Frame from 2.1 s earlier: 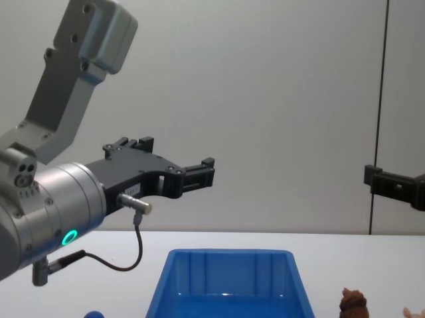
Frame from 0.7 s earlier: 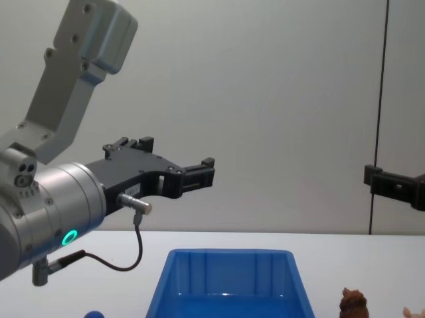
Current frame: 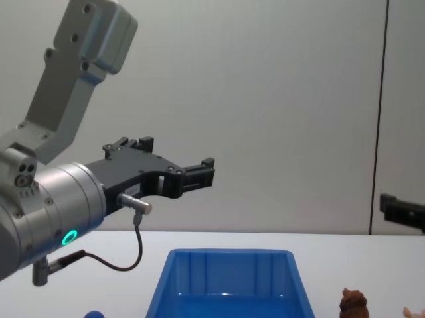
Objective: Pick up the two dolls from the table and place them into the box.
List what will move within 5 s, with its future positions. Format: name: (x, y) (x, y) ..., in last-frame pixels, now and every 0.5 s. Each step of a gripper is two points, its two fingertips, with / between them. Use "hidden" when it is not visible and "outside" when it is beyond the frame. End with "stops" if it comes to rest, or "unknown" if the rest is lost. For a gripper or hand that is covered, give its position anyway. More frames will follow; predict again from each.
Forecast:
pink toy pig: (416, 315) (416, 315) hidden (416, 315) (416, 315) (415, 314) (415, 301) (394, 261) (341, 230) hidden hidden
right gripper: (385, 203)/(424, 189) (398, 254)/(424, 239) (408, 305)/(424, 289) outside outside outside outside (378, 282)/(404, 278) (324, 250)/(351, 246) (289, 245)/(322, 238) (274, 250)/(317, 238)

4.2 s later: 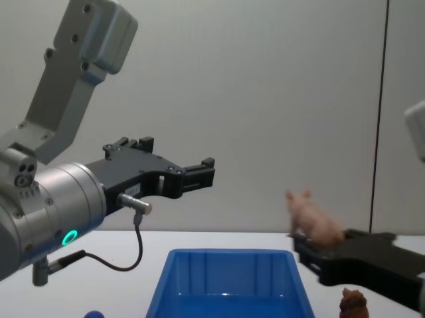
brown toy lion: (354, 306) (354, 306) (354, 306) (354, 306) (354, 306) (354, 306) (354, 306) (354, 306) (352, 305) (349, 289) (336, 245)
right gripper: (298, 242)/(325, 238) (283, 247)/(320, 238) (269, 252)/(315, 238) (254, 257)/(311, 238) (299, 274)/(361, 255) (329, 301)/(396, 282) (338, 316)/(403, 310) outside outside (345, 309)/(368, 307) (330, 273)/(351, 269)

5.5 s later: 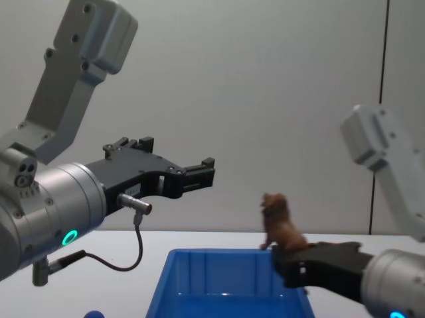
brown toy lion: (282, 228) (259, 262) (237, 297) (228, 311) stops
left gripper: (148, 144)/(209, 169) (148, 144)/(209, 169) (148, 144)/(209, 169) (148, 144)/(209, 169) (148, 145)/(208, 169) (140, 152)/(201, 175) (114, 177)/(175, 196) (92, 215)/(152, 231) (81, 252)/(141, 266) (76, 283)/(135, 297) (72, 304)/(130, 314)
right gripper: (278, 255)/(298, 251) (268, 257)/(305, 247) (259, 258)/(313, 242) (280, 260)/(343, 241) (316, 260)/(382, 242) (325, 261)/(392, 243) (328, 262)/(395, 243) stops

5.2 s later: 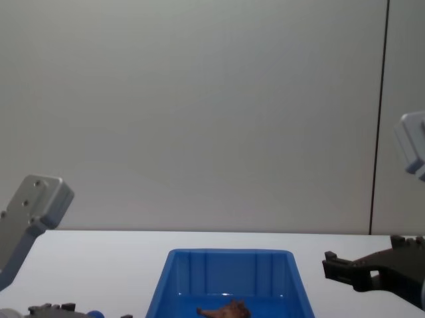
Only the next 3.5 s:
blue rounded toy: (94, 315) (96, 314) (97, 312) (99, 310) (121, 280) (143, 249) (157, 231) hidden
left gripper: (70, 311)/(127, 317) (75, 309)/(120, 315) (81, 307)/(113, 312) (86, 305)/(106, 309) (109, 271)/(127, 275) (132, 238)/(148, 242) (161, 210)/(183, 215) (197, 191)/(238, 200)

